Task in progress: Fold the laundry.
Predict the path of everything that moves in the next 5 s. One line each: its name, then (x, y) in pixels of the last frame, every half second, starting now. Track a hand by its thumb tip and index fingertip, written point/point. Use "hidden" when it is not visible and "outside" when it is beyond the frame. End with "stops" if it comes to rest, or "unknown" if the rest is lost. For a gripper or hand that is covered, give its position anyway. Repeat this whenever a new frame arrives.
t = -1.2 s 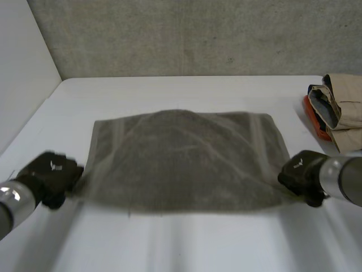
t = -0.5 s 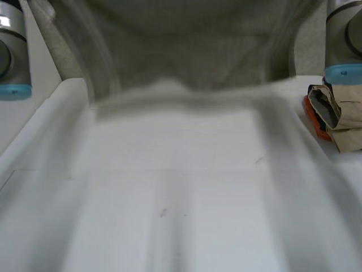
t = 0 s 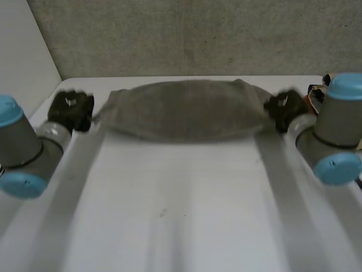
grey towel: (186, 110) (188, 169) (192, 139) (193, 143) (191, 146) (188, 149) (186, 152) (186, 152) (186, 152) (188, 153) (194, 156)
left robot hand: (91, 121)/(92, 110) (68, 204)/(83, 189) (93, 109)/(101, 91) (109, 119)/(121, 77) (106, 125)/(118, 79) (103, 131)/(115, 82) (110, 138)/(123, 86) (149, 147)/(166, 98) (161, 147)/(170, 105) (162, 146)/(178, 98) (128, 143)/(137, 101)
right robot hand: (274, 121)/(266, 108) (310, 188)/(293, 173) (285, 112)/(277, 93) (272, 112)/(262, 72) (227, 129)/(216, 99) (182, 145)/(171, 127) (162, 161)/(150, 143) (230, 170)/(215, 128) (234, 170)/(224, 148) (237, 170)/(228, 151) (248, 172)/(239, 154)

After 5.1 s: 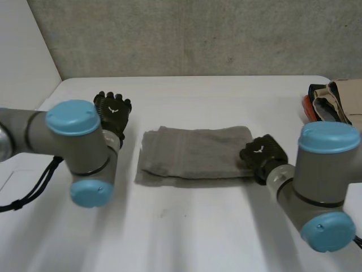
grey towel: (195, 156) (197, 156) (195, 161) (193, 165) (192, 165) (191, 158) (237, 127) (357, 76) (357, 84) (357, 91) (357, 96)
left robot hand: (121, 143)/(128, 101) (117, 145)/(126, 92) (148, 169)/(154, 121) (171, 177)/(178, 129) (178, 147)/(208, 89) (194, 153)/(240, 91) (194, 146)/(241, 82) (197, 136)/(246, 66) (147, 109)/(170, 43) (96, 82)/(94, 21) (56, 61)/(33, 3)
right robot hand: (251, 172)/(242, 155) (167, 178)/(154, 166) (191, 181)/(180, 153) (215, 182)/(202, 139) (214, 180)/(199, 139) (194, 171)/(186, 145) (195, 152)/(188, 128) outside outside outside (318, 56)/(334, 3)

